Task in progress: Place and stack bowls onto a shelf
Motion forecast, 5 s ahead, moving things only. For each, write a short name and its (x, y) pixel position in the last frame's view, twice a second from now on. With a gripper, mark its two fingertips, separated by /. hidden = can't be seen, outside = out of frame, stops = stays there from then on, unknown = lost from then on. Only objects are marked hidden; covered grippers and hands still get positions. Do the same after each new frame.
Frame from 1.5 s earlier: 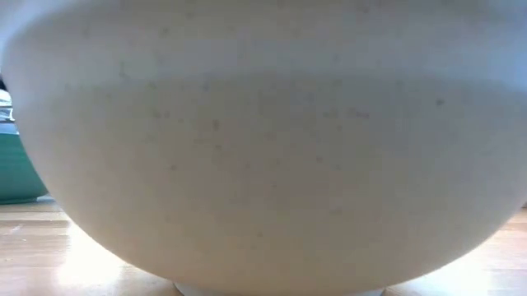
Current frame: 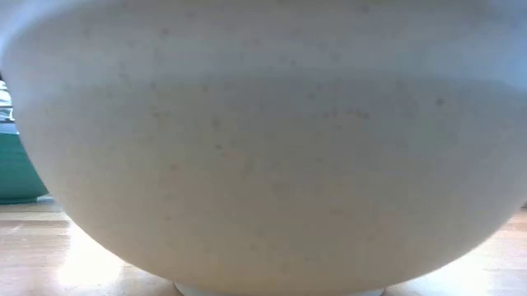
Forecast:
black gripper: outside outside outside outside outside (51, 168)/(29, 158) (33, 172)/(27, 164) outside outside outside outside

